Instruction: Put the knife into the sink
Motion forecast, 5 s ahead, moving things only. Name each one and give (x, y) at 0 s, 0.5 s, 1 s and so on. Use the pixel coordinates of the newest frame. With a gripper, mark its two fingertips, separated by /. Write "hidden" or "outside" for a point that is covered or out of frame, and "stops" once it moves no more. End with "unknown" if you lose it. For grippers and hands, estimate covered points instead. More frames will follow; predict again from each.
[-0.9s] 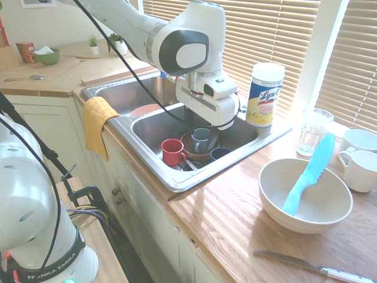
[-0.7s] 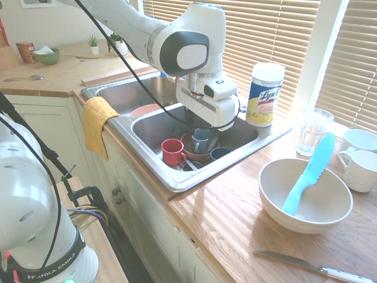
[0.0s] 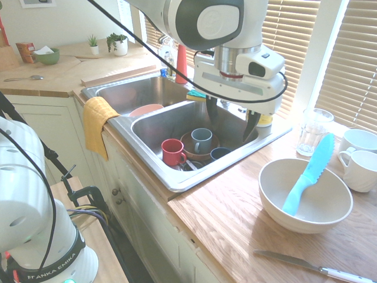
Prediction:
blue plastic knife: (310, 175) (310, 175) (310, 175) (310, 175) (310, 175) (310, 175) (310, 175) (309, 175) (312, 174) (298, 158) (266, 125)
gripper: (248, 140)/(220, 128) (298, 168)/(264, 151) (316, 195)/(281, 175) (320, 195)/(285, 177) (318, 195)/(284, 177) (315, 198)/(283, 181) (312, 198)/(288, 184) (307, 191)/(295, 185) (306, 188)/(300, 185) (315, 173)/(309, 171) (302, 134)/(296, 132)

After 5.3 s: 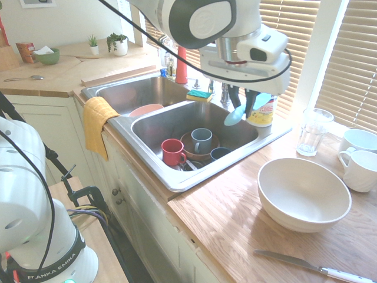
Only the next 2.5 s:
blue plastic knife: (249, 107) (223, 122) (198, 136) (196, 151) (193, 159) (193, 158)
gripper: (254, 116)/(249, 114) (189, 113)/(186, 111) (191, 139)/(188, 138) (192, 154)/(189, 152) (186, 166)/(184, 164) (183, 164)/(180, 161)

